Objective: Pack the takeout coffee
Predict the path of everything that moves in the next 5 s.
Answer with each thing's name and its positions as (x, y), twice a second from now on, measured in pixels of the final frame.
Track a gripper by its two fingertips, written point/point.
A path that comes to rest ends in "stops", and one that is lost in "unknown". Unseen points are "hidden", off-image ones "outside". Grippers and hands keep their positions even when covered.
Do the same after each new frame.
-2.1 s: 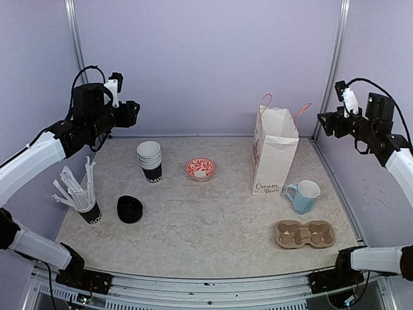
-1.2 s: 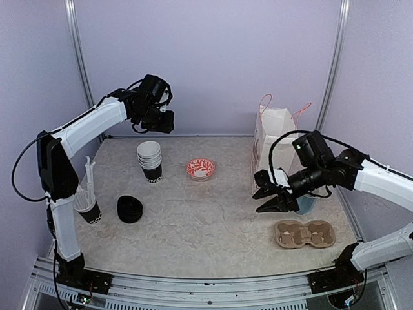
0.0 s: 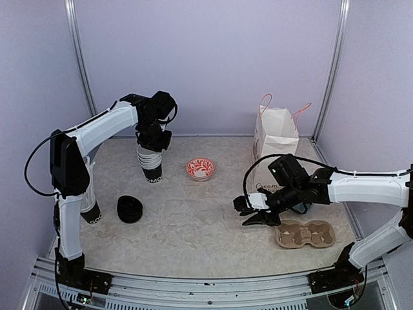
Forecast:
stack of paper cups: (150, 164) (149, 166) (149, 166) (150, 164) (156, 161) (169, 165) (177, 177) (179, 184) stops
single black paper cup: (150, 157) (148, 158) (147, 158) (147, 157) (153, 154) (165, 157) (172, 162) (175, 162) (179, 162) (199, 186) (213, 210)
robot's left gripper: (158, 151)/(161, 152) (157, 151)/(159, 152) (157, 152)/(157, 152) (153, 144)/(154, 144) (158, 143)/(158, 143) (172, 146)/(172, 146) (181, 154)/(181, 154) (181, 155)/(181, 155) (186, 138)/(186, 138) (208, 188)/(208, 189) (223, 214)/(223, 214)
robot's right gripper: (243, 224)/(241, 216) (243, 224)/(242, 216) (243, 224)/(242, 216) (243, 223)/(242, 216) (213, 165)/(216, 159) (189, 153)/(198, 149) (185, 156)/(195, 156) (186, 167)/(196, 167) (193, 152)/(202, 148) (256, 127)/(256, 112) (266, 146)/(265, 133)

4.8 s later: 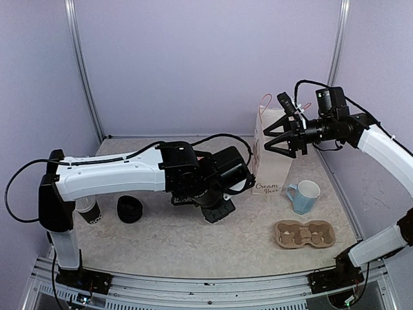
stack of paper cups: (179, 184) (179, 184) (179, 184) (179, 184) (172, 179) (143, 157) (142, 154) stops
single black paper cup: (214, 207) (212, 216) stops
robot's left gripper: (222, 208)/(222, 208) (219, 216)/(222, 221) (194, 174)/(202, 180) (186, 168)/(193, 172) (181, 170)/(182, 171) (151, 146)/(151, 146) (148, 144)/(156, 146) (165, 123)/(180, 130) (157, 178)/(168, 185) (141, 205)/(152, 213) (135, 209)/(144, 215)
robot's right gripper: (266, 146)/(265, 133) (266, 147)/(264, 134) (265, 147)/(264, 134) (265, 151)/(264, 137) (265, 152)/(264, 138) (264, 154)/(263, 141) (264, 155)/(262, 141) (268, 177)/(269, 163) (265, 197)/(265, 182) (258, 207)/(256, 192) (257, 209)/(255, 194)

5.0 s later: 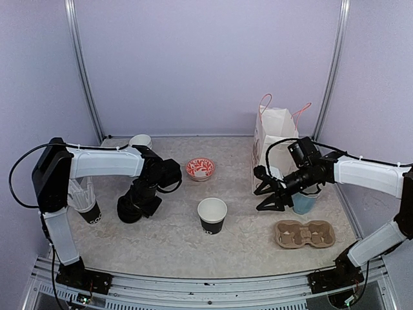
single black paper cup: (212, 216) (212, 216) (212, 216) (212, 216) (212, 216) (212, 216) (212, 216) (212, 216) (212, 216) (218, 216) (224, 217)
black cup lid: (130, 207) (128, 207) (137, 195) (184, 143) (210, 113) (218, 113) (221, 115) (223, 117) (230, 158) (233, 173) (236, 186)
robot's left gripper: (134, 210)/(144, 216) (134, 212)/(139, 214) (146, 202)/(148, 203) (199, 146)/(200, 146) (214, 111)/(214, 111) (217, 111)/(217, 111) (221, 114)/(221, 114) (223, 120)/(224, 120) (181, 155)/(194, 157) (179, 211)/(191, 215) (200, 213)/(211, 217)
robot's right gripper: (257, 209)/(255, 194) (257, 209)/(255, 195) (257, 210)/(255, 195) (252, 167)/(250, 149) (245, 130)/(241, 113) (232, 126)/(223, 109) (225, 128)/(216, 112) (224, 128)/(217, 114) (233, 169)/(231, 150) (241, 182)/(239, 160) (241, 196)/(237, 175)

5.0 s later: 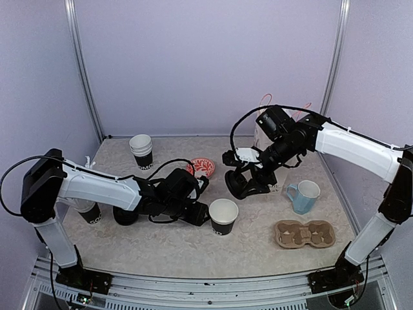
black cup lid: (236, 185) (237, 204) (235, 206) (232, 208) (230, 211) stops
robot's left gripper: (199, 213)/(210, 217) (200, 212)/(212, 216) (195, 212)/(207, 216) (195, 214)/(207, 217) (192, 216)/(204, 219) (189, 213)/(201, 216) (192, 191)/(205, 193) (189, 196)/(203, 197) (188, 195)/(201, 195) (189, 195)/(202, 195) (191, 197)/(204, 197)
robot's right gripper: (241, 195)/(237, 174) (244, 213)/(237, 193) (241, 214)/(234, 195) (239, 215)/(231, 197) (238, 220)/(229, 199) (238, 215)/(230, 191) (248, 217)/(244, 192) (236, 221)/(232, 195) (232, 221)/(228, 196) (230, 220)/(228, 197) (229, 218)/(228, 198)

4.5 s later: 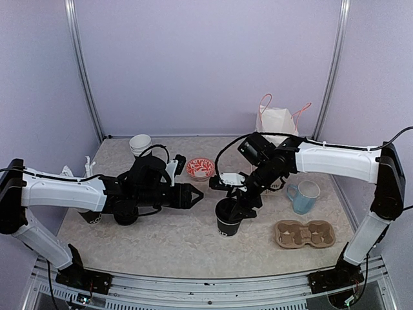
white paper bag: (274, 150) (274, 150) (274, 150) (274, 150) (274, 150) (274, 150) (272, 149) (271, 148) (266, 147) (252, 144) (241, 143)
robot's left gripper: (189, 195)/(202, 195) (192, 197)/(204, 198) (200, 202)/(211, 202) (205, 208)/(214, 208) (208, 210)/(217, 209) (210, 209)/(219, 208) (210, 210)/(219, 209) (211, 206)/(219, 205) (211, 203)/(220, 203) (212, 200)/(223, 200) (207, 201)/(219, 203)
robot's right gripper: (230, 220)/(228, 197) (229, 218)/(228, 198) (230, 221)/(229, 197) (239, 206)/(239, 189) (242, 207)/(243, 197) (246, 203)/(248, 195) (246, 208)/(248, 201) (246, 209)/(248, 205) (243, 218)/(244, 211) (242, 227)/(240, 218) (243, 226)/(242, 216)

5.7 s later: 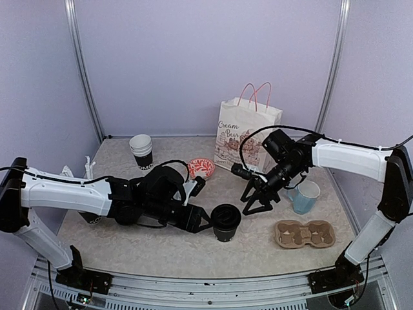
single black paper cup: (225, 224) (225, 223) (222, 219) (222, 218) (222, 218) (223, 217) (223, 215) (222, 213) (220, 211) stops
black cup lid: (226, 216) (225, 215) (223, 211) (223, 210) (223, 210) (224, 209) (223, 207) (222, 205) (220, 203) stops
robot's left gripper: (200, 221)/(212, 224) (204, 226)/(215, 229) (197, 217)/(209, 219) (191, 207)/(202, 208) (200, 207)/(210, 206) (202, 208)/(211, 207) (201, 206)/(209, 204) (202, 204)/(209, 203) (200, 202)/(208, 201) (199, 199)/(207, 198) (194, 190)/(206, 191)
robot's right gripper: (245, 213)/(243, 201) (244, 228)/(241, 214) (244, 236)/(240, 222) (245, 221)/(245, 211) (240, 214)/(241, 208) (238, 212)/(240, 207) (236, 211)/(238, 209) (236, 210)/(237, 209) (235, 211)/(236, 210) (231, 213)/(234, 211) (236, 221)/(237, 215)

